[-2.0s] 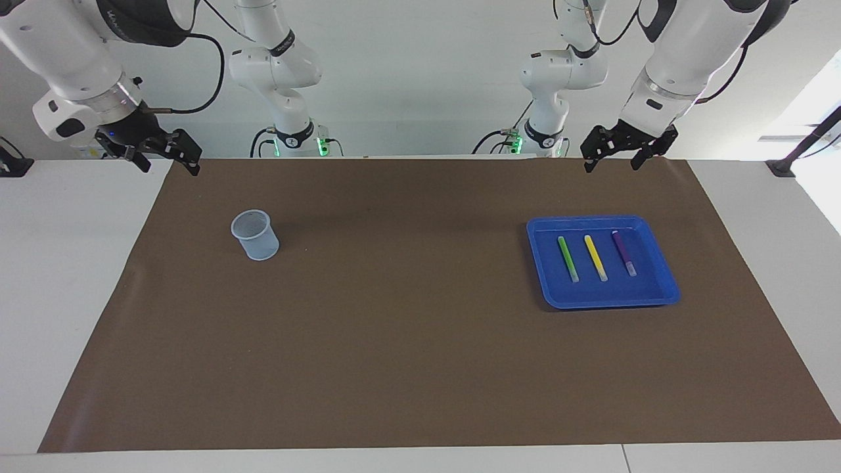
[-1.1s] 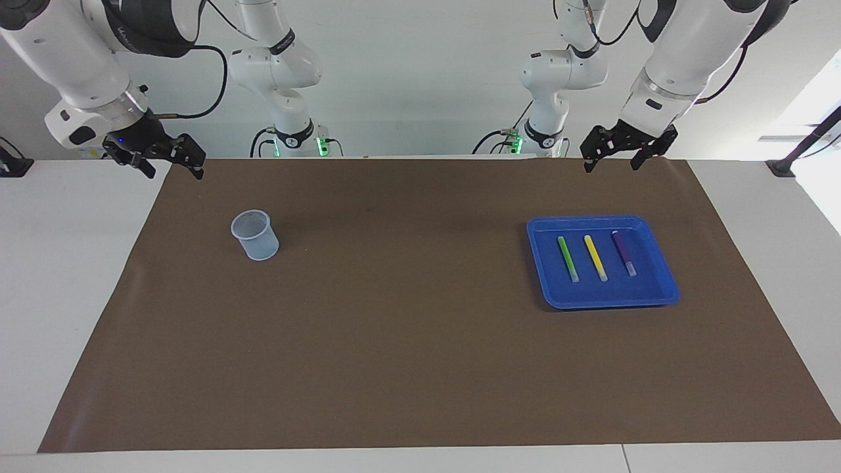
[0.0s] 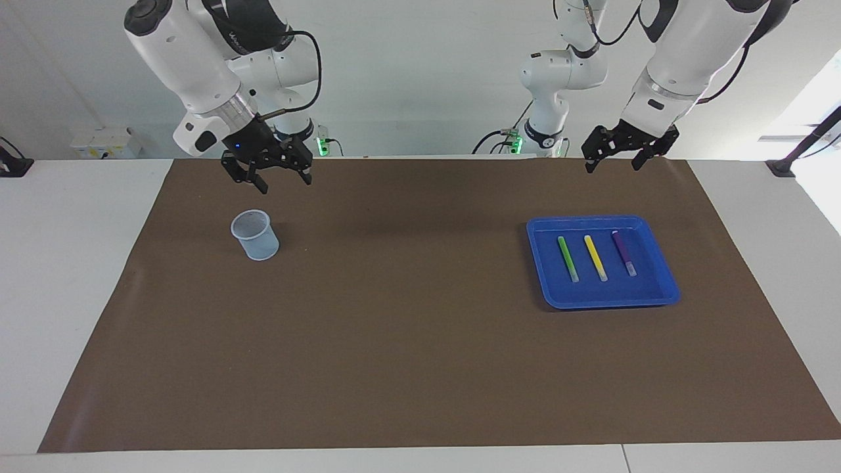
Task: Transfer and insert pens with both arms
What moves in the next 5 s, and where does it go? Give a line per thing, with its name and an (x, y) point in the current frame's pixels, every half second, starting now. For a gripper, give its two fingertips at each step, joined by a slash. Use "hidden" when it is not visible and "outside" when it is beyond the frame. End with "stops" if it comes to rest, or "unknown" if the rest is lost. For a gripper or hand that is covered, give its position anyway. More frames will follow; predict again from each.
purple pen: (624, 254) (624, 254) (624, 254) (624, 254) (624, 254) (624, 254) (623, 254) (623, 254) (623, 247) (589, 232) (506, 218)
robot's left gripper: (591, 169)/(634, 166) (598, 173)/(641, 171) (626, 206)/(664, 207) (614, 234)/(649, 237) (611, 247)/(642, 251) (608, 258)/(636, 261) (621, 262)/(629, 263) (622, 263)/(628, 263) (624, 256)/(630, 257) (579, 240)/(584, 237) (507, 229)/(508, 224)
robot's right gripper: (268, 190)/(308, 181) (325, 187)/(359, 177) (342, 182)/(371, 170) (361, 188)/(385, 179) (379, 205)/(402, 198) (393, 204)/(417, 197) (398, 202)/(422, 194) (403, 199)/(425, 192) (401, 201)/(424, 192) (401, 200)/(424, 192) (409, 197)/(432, 188)

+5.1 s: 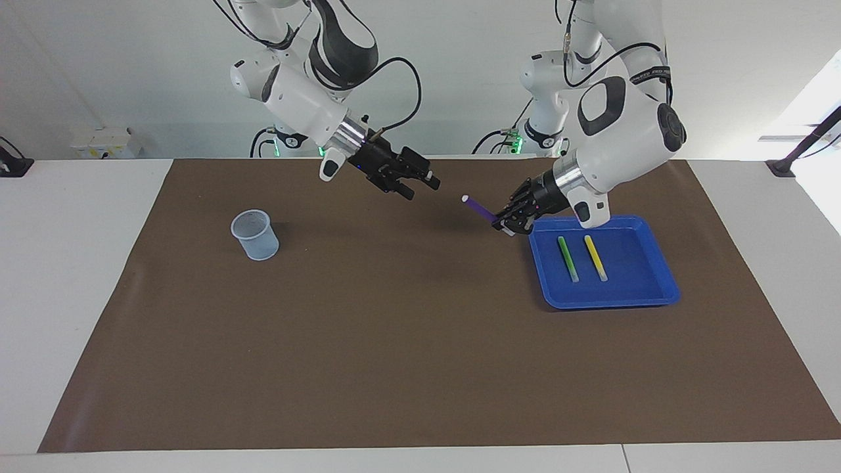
purple pen: (488, 215) (476, 212) (460, 207) (459, 206) (448, 207) (393, 206) (280, 199) (245, 208) (243, 221) (252, 234) (257, 242)
robot's left gripper: (497, 228)/(498, 222) (468, 222)/(469, 217) (468, 220)/(468, 215) (468, 221)/(469, 215) (468, 223)/(469, 213) (501, 233)/(507, 205) (576, 241)/(596, 226) (599, 256)/(634, 254) (591, 266)/(623, 266) (592, 267)/(616, 268) (594, 269)/(606, 269)
robot's right gripper: (414, 196)/(437, 186) (427, 195)/(451, 184) (434, 198)/(455, 188) (443, 198)/(451, 195) (443, 199)/(448, 197) (378, 197)/(384, 195) (259, 194)/(267, 191) (230, 205)/(237, 203) (234, 219)/(241, 217) (231, 221)/(248, 217) (243, 201)/(269, 190)

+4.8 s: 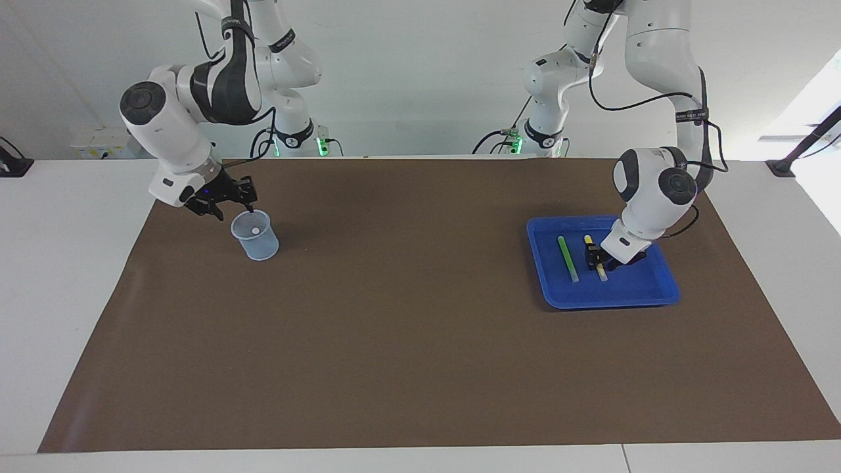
yellow pen: (595, 258) (596, 258) (602, 255) (587, 243) (545, 231) (491, 212) (461, 201) (450, 198) (449, 198) (437, 193) (384, 177)
robot's left gripper: (592, 268)/(611, 268) (597, 269)/(603, 269) (599, 268)/(605, 268) (595, 255)/(601, 254) (531, 240)/(534, 235) (491, 222)/(491, 216) (466, 211)/(466, 205) (457, 211)/(457, 205) (460, 212)/(460, 206) (460, 212)/(459, 204) (482, 225)/(483, 195)
robot's right gripper: (224, 216)/(251, 209) (288, 192)/(309, 182) (357, 182)/(378, 172) (399, 185)/(421, 176) (405, 179)/(426, 172) (411, 185)/(431, 176) (419, 192)/(440, 183) (430, 191)/(448, 183) (436, 194)/(443, 190) (435, 193)/(439, 191) (367, 174)/(373, 171)

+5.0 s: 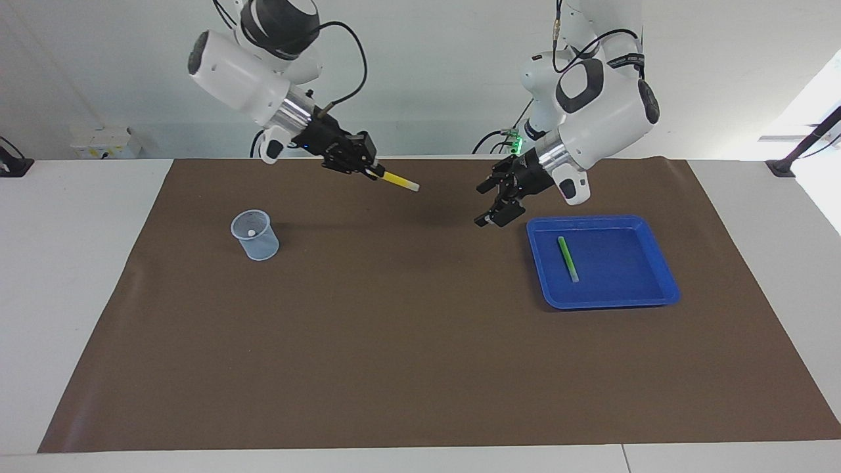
yellow pen: (393, 177) (286, 178) (248, 189) (249, 205) (248, 227) (252, 244) stops
green pen: (568, 259) (568, 259) (568, 259) (568, 259) (568, 259) (568, 259) (567, 259) (574, 248) (547, 225) (519, 215) (468, 199)
robot's left gripper: (478, 224)/(478, 194) (525, 227)/(540, 208) (562, 238)/(594, 233) (558, 258)/(591, 258) (550, 261)/(578, 262) (555, 262)/(576, 263) (564, 264)/(570, 264) (574, 254)/(580, 254) (538, 229)/(543, 226) (495, 211)/(497, 206) (468, 206)/(470, 200)
robot's right gripper: (379, 176)/(384, 173) (259, 169)/(267, 167) (242, 195)/(250, 192) (235, 210)/(243, 207) (239, 214)/(247, 210) (229, 217)/(264, 202) (273, 208)/(306, 188) (341, 181)/(367, 169) (395, 172)/(415, 162) (409, 175)/(431, 165) (428, 181)/(448, 171)

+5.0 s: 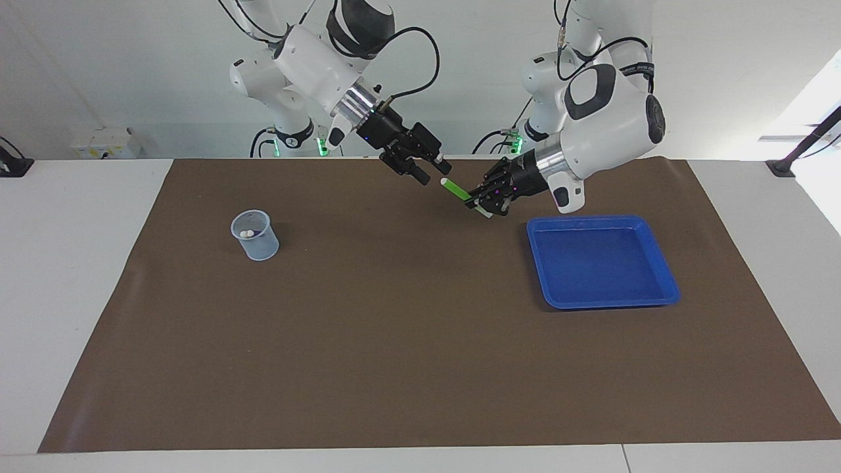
green pen: (465, 198) (464, 197) (463, 197) (463, 197) (463, 196) (428, 194) (329, 196) (259, 202) (250, 209) (248, 226) (250, 238)
robot's left gripper: (468, 206)/(469, 200) (467, 205)/(467, 199) (465, 204)/(466, 199) (465, 206)/(466, 200) (465, 206)/(466, 199) (485, 219)/(489, 191) (523, 234)/(536, 209) (527, 234)/(546, 213) (555, 218)/(590, 207) (579, 199)/(620, 195) (586, 181)/(628, 180)
robot's right gripper: (429, 181)/(448, 171) (435, 183)/(448, 176) (436, 183)/(449, 177) (442, 181)/(446, 179) (442, 181)/(446, 179) (415, 182)/(419, 180) (285, 187)/(291, 184) (250, 203)/(258, 200) (240, 208)/(247, 205) (229, 213)/(250, 204) (177, 160)/(226, 150)

